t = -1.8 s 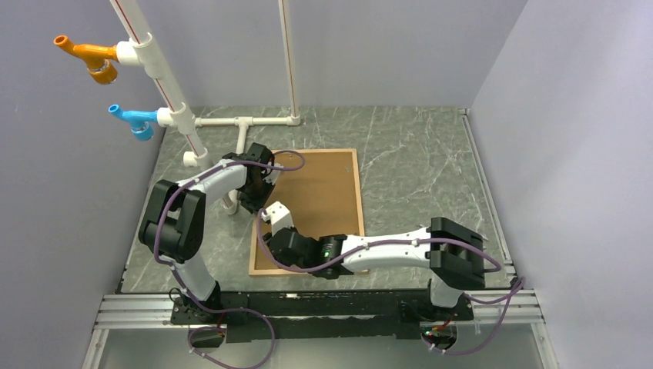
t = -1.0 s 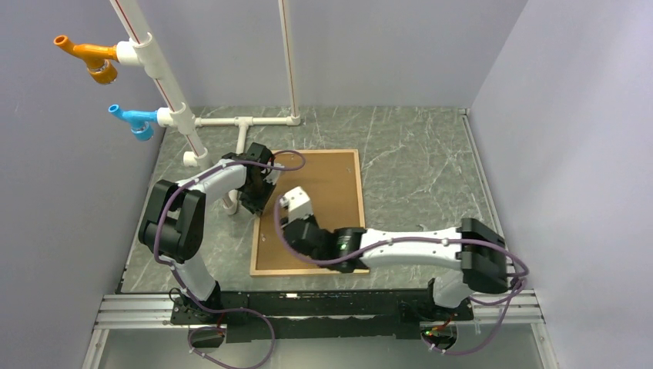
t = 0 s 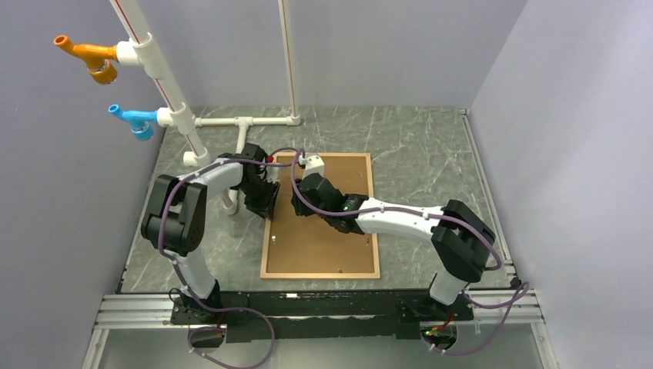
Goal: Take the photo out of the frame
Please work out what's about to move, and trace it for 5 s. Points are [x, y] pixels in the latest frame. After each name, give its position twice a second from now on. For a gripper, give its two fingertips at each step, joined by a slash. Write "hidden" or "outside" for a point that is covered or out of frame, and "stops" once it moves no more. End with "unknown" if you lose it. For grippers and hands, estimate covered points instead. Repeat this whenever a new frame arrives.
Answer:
yellow and black screwdriver: [297, 201] hidden hidden hidden hidden [330, 169] [322, 166] [313, 167] [312, 166] [342, 177] [374, 203]
robot's left gripper: [266, 217]/[273, 219] [268, 218]/[272, 219] [268, 218]/[273, 219] [268, 217]/[272, 218] [268, 217]/[272, 218] [268, 217]/[272, 218] [268, 217]/[272, 218] [267, 217]/[272, 218] [267, 217]/[272, 218] [267, 217]/[271, 218] [255, 204]/[271, 209]
robot's right gripper: [293, 200]/[302, 198] [289, 198]/[297, 196] [284, 191]/[292, 189] [285, 184]/[293, 183] [309, 172]/[318, 171] [326, 166]/[334, 166] [319, 167]/[327, 166] [312, 167]/[319, 166] [307, 171]/[314, 170] [344, 178]/[352, 177] [375, 209]/[383, 208]

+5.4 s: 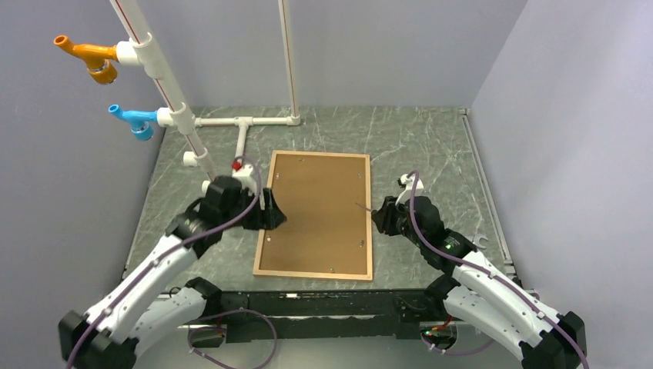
wooden picture frame: [316, 215] [316, 215] [316, 215] [316, 215] [316, 215] [317, 214] [324, 207] [328, 203] stops
brown backing board: [316, 215] [316, 215] [316, 215] [316, 215] [316, 215] [317, 214] [324, 207] [328, 203] stops
robot's left gripper: [267, 216]/[285, 217] [277, 268]/[294, 255] [280, 288]/[295, 274] [277, 288]/[291, 276] [279, 284]/[294, 271] [280, 280]/[293, 269] [283, 258]/[291, 252] [271, 237]/[280, 230] [280, 253]/[297, 233] [287, 263]/[295, 246] [291, 255]/[293, 251]

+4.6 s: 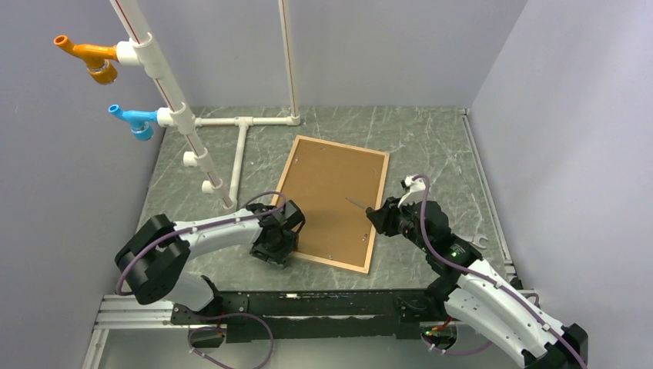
wooden picture frame: [328, 203] [331, 202] [349, 195] [353, 192] [351, 192] [351, 192] [352, 192] [352, 192] [351, 191] [345, 191] [345, 191]
brown backing board: [328, 203] [331, 202] [349, 195] [353, 192] [351, 192] [351, 192] [352, 192] [352, 192] [351, 191] [345, 191] [345, 191]
yellow and black screwdriver: [365, 209] [364, 210] [356, 218] [337, 232] [331, 233] [325, 232] [322, 233] hidden hidden [397, 212] hidden
robot's left gripper: [287, 264]/[295, 248] [291, 253]/[293, 249] [289, 221]/[293, 218] [284, 201]/[287, 200] [281, 200]/[287, 199] [282, 199]/[287, 198] [284, 197]/[289, 196] [284, 197]/[288, 196] [282, 196]/[287, 195] [277, 192]/[282, 191] [275, 187]/[288, 185]
robot's right gripper: [369, 213]/[376, 211] [369, 213]/[376, 212] [361, 223]/[368, 221] [338, 236]/[344, 232] [333, 238]/[340, 234] [326, 232]/[333, 228] [319, 237]/[326, 233] [314, 226]/[322, 223] [342, 199]/[351, 197] [394, 217]/[402, 220] [423, 224]/[433, 227]

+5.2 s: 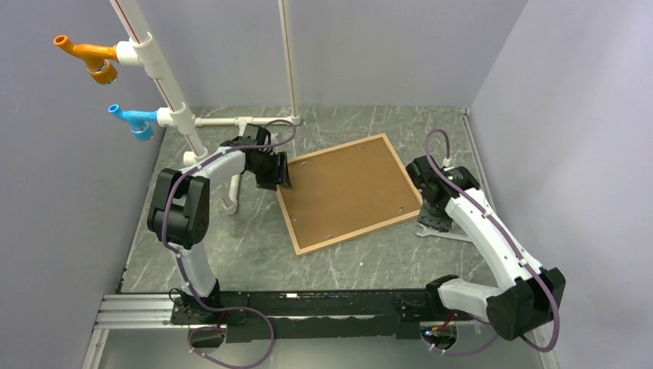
yellow and black screwdriver: hidden hidden [455, 239] [456, 256] stops
robot's left gripper: [278, 189]/[292, 188] [283, 191]/[296, 190] [283, 189]/[295, 189] [282, 187]/[293, 187] [282, 187]/[294, 187] [281, 177]/[296, 177] [296, 177]/[314, 185] [329, 200]/[341, 223] [334, 228]/[340, 254] [330, 212]/[340, 240] [335, 212]/[344, 241]
robot's right gripper: [432, 225]/[442, 229] [465, 237]/[472, 243] [455, 249]/[461, 254] [446, 252]/[456, 261] [445, 246]/[458, 260] [424, 214]/[448, 230] [387, 219]/[404, 232] [382, 218]/[393, 231] [383, 221]/[388, 227] [388, 219]/[389, 220] [389, 219]/[390, 221]

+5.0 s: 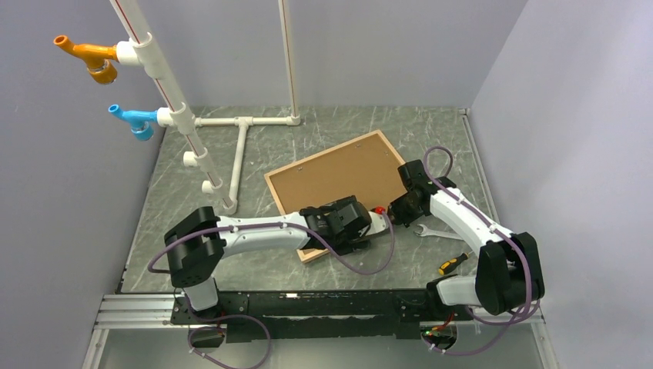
wooden picture frame: [342, 192] [340, 190] [340, 187] [341, 185] [361, 182] [352, 166] [336, 158] [323, 157] [317, 162] [313, 170] [309, 182]
brown backing board: [342, 192] [340, 190] [340, 187] [341, 185] [361, 182] [351, 165] hidden hidden hidden hidden hidden
photo of a potted plant: hidden hidden hidden hidden hidden hidden [331, 160] [323, 161] [317, 164] [313, 171] [309, 183]
robot's left gripper: [335, 212]/[344, 240] [331, 219]/[337, 245] [330, 220]/[333, 235] [330, 219]/[331, 224] [354, 194]/[357, 200] [346, 176]/[350, 182] [320, 154]/[326, 157] [306, 152]/[312, 153] [290, 156]/[296, 155] [279, 173]/[285, 172] [265, 198]/[272, 198]
robot's right gripper: [389, 219]/[390, 220] [388, 221]/[388, 222] [387, 218]/[387, 219] [387, 205]/[398, 218] [429, 158]/[457, 173] [446, 156]/[478, 170] [405, 170]/[434, 179] [361, 190]/[384, 197] [352, 194]/[370, 201] [347, 204]/[364, 211] [345, 199]/[360, 207]

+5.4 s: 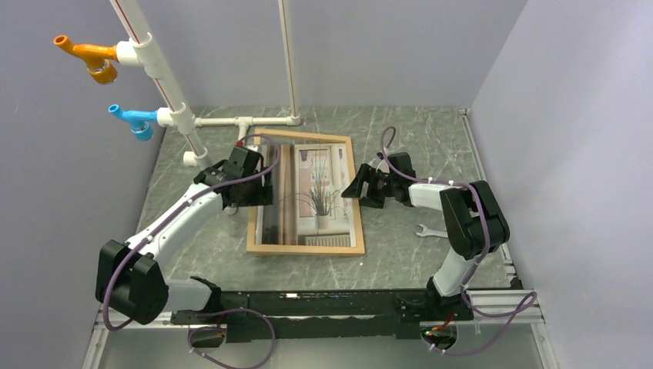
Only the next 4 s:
wooden picture frame: [305, 192] [304, 197] [304, 197] [304, 197] [305, 197] [309, 191] [321, 181] [360, 169] [409, 161]
robot's left gripper: [248, 203]/[272, 201] [253, 170]/[282, 173] [253, 149]/[281, 160] [253, 151]/[280, 164] [250, 150]/[278, 164] [248, 149]/[276, 163] stops
robot's right gripper: [343, 195]/[358, 203] [356, 198]/[380, 203] [354, 215]/[374, 218] [348, 214]/[365, 215] [353, 215]/[358, 216] [354, 211]/[360, 211] [370, 199]/[375, 200] [404, 198]/[408, 201] [424, 197]/[428, 202]

